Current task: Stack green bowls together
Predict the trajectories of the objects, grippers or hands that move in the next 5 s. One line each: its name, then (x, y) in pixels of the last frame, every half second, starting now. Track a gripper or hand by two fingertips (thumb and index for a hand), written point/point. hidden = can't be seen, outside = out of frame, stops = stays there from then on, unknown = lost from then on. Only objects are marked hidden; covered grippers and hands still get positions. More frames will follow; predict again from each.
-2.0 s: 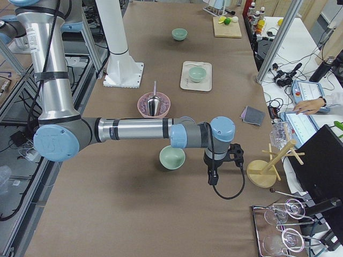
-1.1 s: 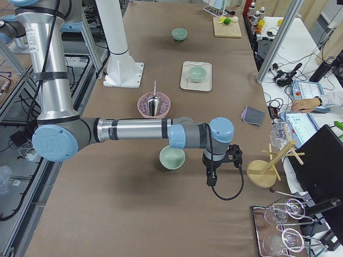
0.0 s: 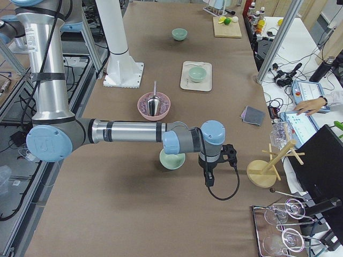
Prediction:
human hand: (304, 115)/(296, 115) (300, 116)/(292, 116) (296, 116)/(288, 118) (296, 116)/(288, 118) (296, 116)/(288, 118) (297, 115)/(288, 118) (297, 115)/(288, 118) (297, 115)/(288, 118) (297, 116)/(288, 118) (297, 117)/(288, 118) (305, 112)/(297, 112)
robot's left gripper: outside outside outside outside outside outside outside outside outside outside/(191, 2) (191, 5)/(189, 8)
robot's right gripper: (204, 165)/(207, 183) (204, 169)/(208, 187) (197, 164)/(201, 182) (186, 160)/(189, 177) (180, 160)/(182, 175) (177, 161)/(178, 174) (174, 162)/(175, 172) (174, 165)/(174, 166) (191, 138)/(191, 139) (202, 100)/(202, 101) (194, 72)/(194, 72)

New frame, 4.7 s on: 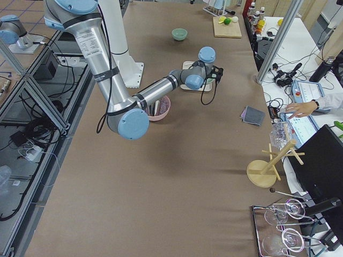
green bowl: hidden hidden (193, 65) (195, 68) (197, 70) (197, 71) (197, 71) (197, 72) (197, 72) (197, 72) hidden
green bowl: (180, 34) (180, 34) (180, 34) (180, 34) (180, 34) (179, 34) (179, 35) (180, 35) (183, 36) (189, 43) (193, 54)
human hand: (297, 117)/(288, 118) (310, 107)/(303, 107) (318, 98)/(312, 97) (312, 92)/(305, 90) (306, 85)/(298, 84) (307, 85)/(300, 83) (309, 85)/(302, 82) (309, 85)/(303, 81) (310, 84)/(303, 81) (308, 85)/(301, 83) (307, 84)/(300, 82)
robot's left gripper: (192, 1)/(190, 4) (189, 10)/(187, 13) (181, 18)/(179, 21) (178, 24)/(176, 28) (179, 27)/(177, 30) (179, 30)/(178, 31) (178, 30)/(178, 30) (180, 31)/(180, 32) (183, 33)/(183, 33) (189, 38)/(189, 38) (192, 53)/(192, 53)
robot's right gripper: (201, 85)/(201, 86) (191, 69)/(191, 69) (192, 71)/(192, 72) (193, 74)/(193, 75) (194, 75)/(194, 76) (195, 75)/(194, 76) (196, 75)/(196, 76) (195, 75)/(195, 76) (196, 74)/(195, 77) (199, 71)/(196, 82) (199, 82)/(197, 93)

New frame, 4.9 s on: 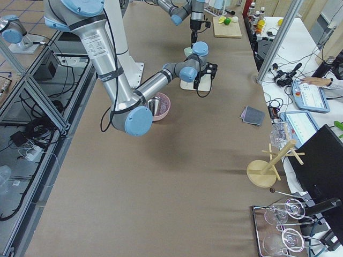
green bowl: (192, 52) (195, 59) (197, 65) (197, 68) stops
human hand: (308, 84)/(300, 82) (307, 85)/(299, 83) (306, 85)/(298, 84) outside outside outside outside (335, 121)/(333, 117) (335, 125)/(331, 121) stops
robot's left gripper: (191, 49)/(191, 49) (193, 59)/(193, 59) (194, 61)/(194, 61) (196, 62)/(196, 62) (197, 60)/(198, 62) (199, 45)/(201, 47) (197, 24)/(195, 27) (194, 6)/(191, 10) outside/(186, 3) outside/(183, 2) outside/(184, 1)
robot's right gripper: (199, 78)/(196, 89) (199, 90)/(196, 103) (197, 101)/(195, 114) (196, 106)/(195, 120) (196, 106)/(195, 120) (197, 108)/(196, 122) (199, 123)/(200, 139) (198, 152)/(201, 170) (195, 166)/(198, 185) (196, 166)/(200, 184) (197, 165)/(201, 183)

